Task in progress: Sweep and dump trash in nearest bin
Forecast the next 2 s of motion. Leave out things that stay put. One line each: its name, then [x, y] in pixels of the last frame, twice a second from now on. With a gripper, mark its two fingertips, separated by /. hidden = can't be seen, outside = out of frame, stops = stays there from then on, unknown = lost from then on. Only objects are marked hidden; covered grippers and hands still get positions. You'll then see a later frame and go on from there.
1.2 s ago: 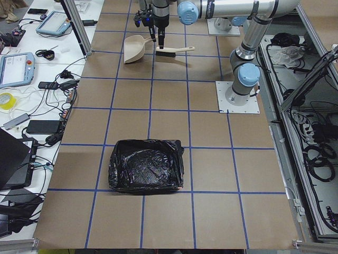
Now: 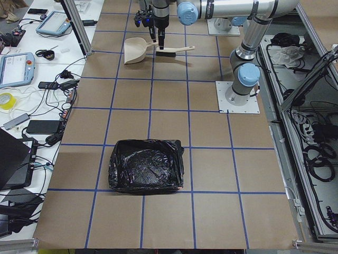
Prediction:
robot's right gripper: [156, 44]/[156, 40] [154, 39]/[154, 34] [148, 22]/[148, 18] [150, 2]/outside outside

